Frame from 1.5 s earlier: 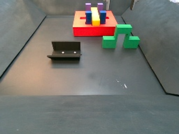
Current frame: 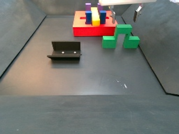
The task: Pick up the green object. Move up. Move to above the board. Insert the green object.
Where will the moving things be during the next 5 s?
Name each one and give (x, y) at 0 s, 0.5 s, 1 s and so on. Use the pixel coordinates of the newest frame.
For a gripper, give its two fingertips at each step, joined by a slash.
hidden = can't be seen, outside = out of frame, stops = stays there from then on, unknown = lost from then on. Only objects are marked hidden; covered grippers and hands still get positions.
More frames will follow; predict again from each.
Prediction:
green arch-shaped block: (121, 37) (121, 37) (121, 37) (122, 37) (123, 36) (124, 35) (124, 35) (125, 30) (129, 15) (133, 1) hidden
gripper: (113, 22)/(133, 21) (114, 25)/(134, 24) (114, 28)/(133, 26) (113, 31)/(132, 30) (118, 30)/(127, 30) (119, 29)/(128, 29) (119, 28)/(127, 28) (119, 26)/(128, 26) (124, 3)/(134, 3) outside outside

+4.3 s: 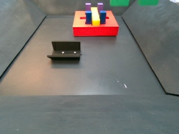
green arch-shaped block: (133, 1) hidden hidden hidden hidden hidden (96, 5) (94, 7) (94, 8) stops
gripper: outside outside outside outside outside outside outside outside (90, 1)/(97, 1) (90, 3)/(97, 3) (90, 3)/(97, 3)

